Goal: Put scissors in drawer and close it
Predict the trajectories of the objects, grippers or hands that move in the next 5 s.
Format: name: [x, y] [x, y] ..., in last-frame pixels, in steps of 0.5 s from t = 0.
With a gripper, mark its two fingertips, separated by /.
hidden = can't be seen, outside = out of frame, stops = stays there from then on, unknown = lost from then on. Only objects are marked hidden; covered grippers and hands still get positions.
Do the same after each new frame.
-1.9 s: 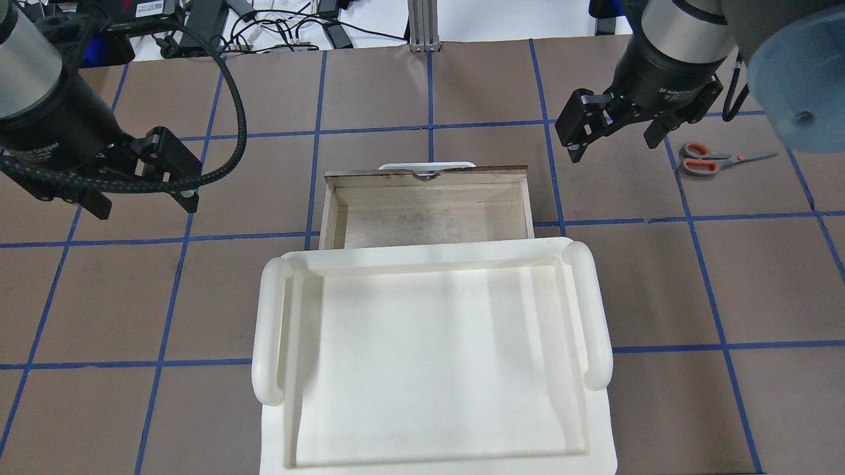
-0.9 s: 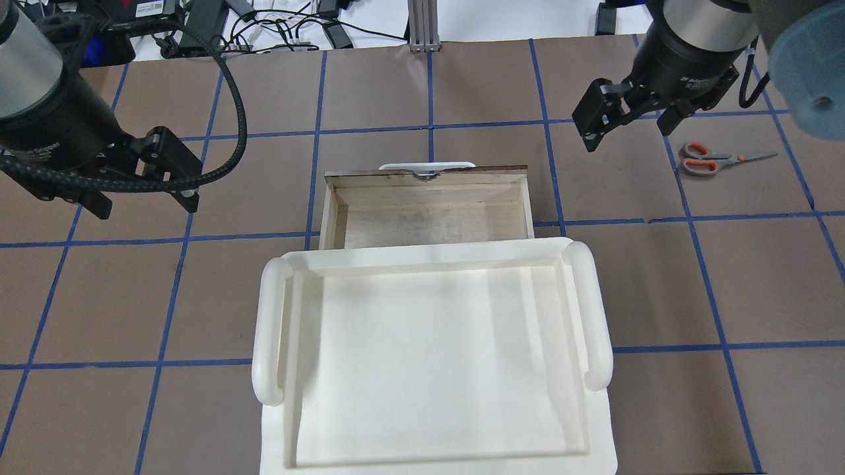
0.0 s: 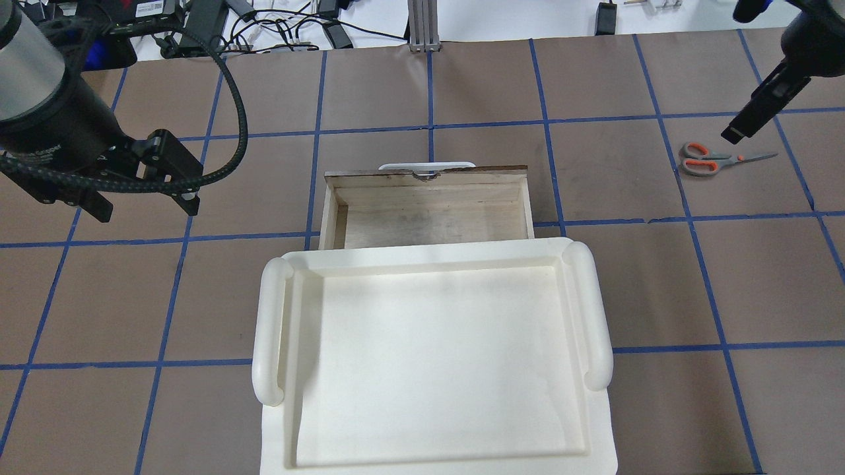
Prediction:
orange and gray scissors: [723, 158] [723, 158] [723, 158] [723, 158] [723, 158] [723, 158] [723, 158] [723, 158] [724, 158] [731, 154] [744, 129]
robot's right gripper: [728, 136]/[765, 96] [766, 139]/[774, 92] [762, 154]/[756, 111] [749, 161]/[738, 121] [743, 161]/[730, 123] [738, 169]/[725, 133] [738, 175]/[724, 140] [737, 178]/[723, 144] [742, 175]/[731, 152] [749, 162]/[744, 152] [759, 134]/[754, 124]

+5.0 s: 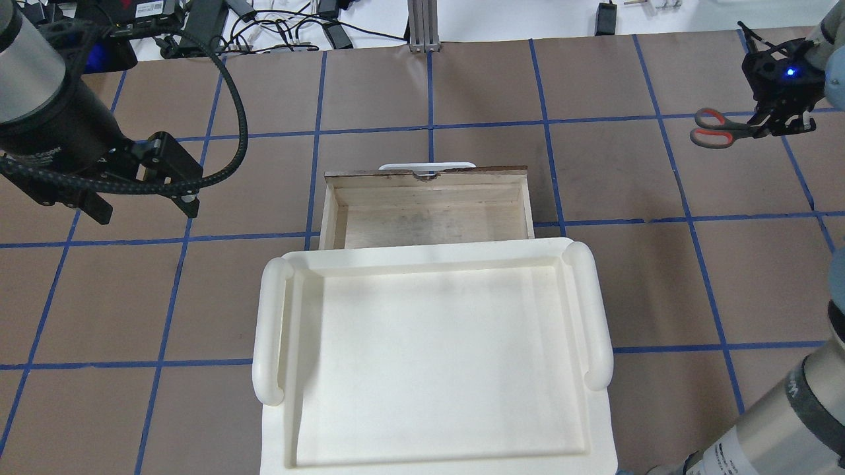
orange and gray scissors: [745, 128] [723, 109] [652, 116] [577, 126] [505, 144] [460, 181] [446, 203] [437, 217] [440, 228] [441, 235] [441, 235]
robot's left gripper: [112, 216]/[193, 210] [112, 214]/[193, 206] [111, 202]/[190, 193] [100, 195]/[181, 186] [99, 203]/[181, 194] [97, 213]/[180, 205] [96, 218]/[179, 210] [95, 219]/[179, 211] [94, 217]/[178, 207] [101, 216]/[183, 200] [140, 186]/[217, 171]
robot's right gripper: [760, 133]/[755, 123] [745, 110]/[741, 99] [695, 101]/[692, 91] [621, 109]/[619, 99] [516, 144]/[514, 133] [473, 188]/[471, 178] [460, 209]/[459, 200] [453, 214]/[452, 205] [450, 222]/[447, 191] [448, 186]/[480, 149] [527, 141]/[588, 124]

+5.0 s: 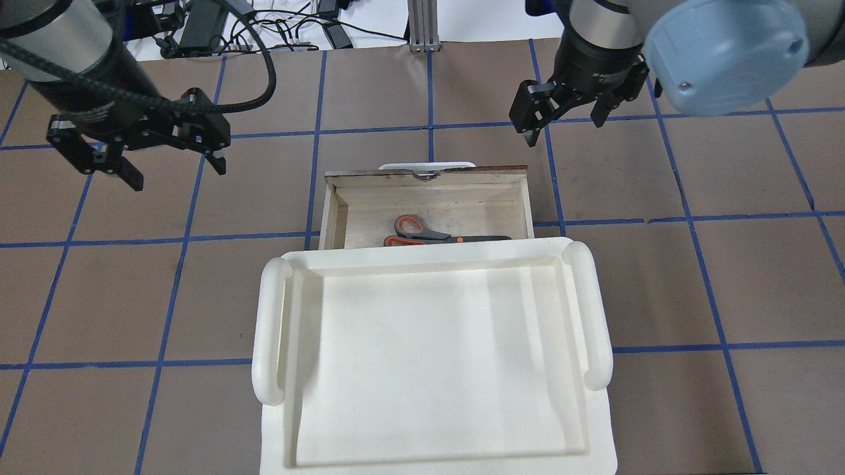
wooden drawer with white handle: [426, 212] [426, 212] [426, 212] [426, 212] [426, 212] [426, 212] [426, 213] [426, 232] [425, 263] hidden hidden
robot's left gripper: [144, 184]/[220, 169] [240, 141]/[307, 128] [317, 129]/[375, 117] [359, 137]/[411, 130] [378, 137]/[428, 133] [390, 150]/[438, 147] [392, 165]/[441, 164] [396, 180]/[447, 179] [393, 218]/[446, 217] [383, 256]/[438, 258] [379, 230]/[434, 236]
robot's right gripper: [531, 141]/[593, 123] [587, 137]/[656, 127] [594, 132]/[667, 126] [593, 133]/[667, 128] [593, 134]/[666, 129] stops

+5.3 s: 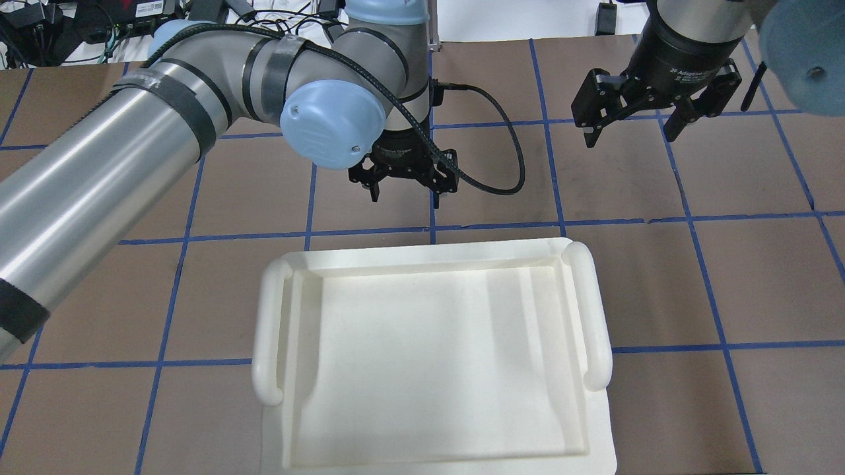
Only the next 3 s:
robot's left gripper: [377, 196]/[433, 202] [324, 139]/[394, 147] [222, 145]/[300, 145] [208, 136]/[283, 134] [207, 136]/[282, 133] [205, 139]/[280, 136] [202, 143]/[278, 140]

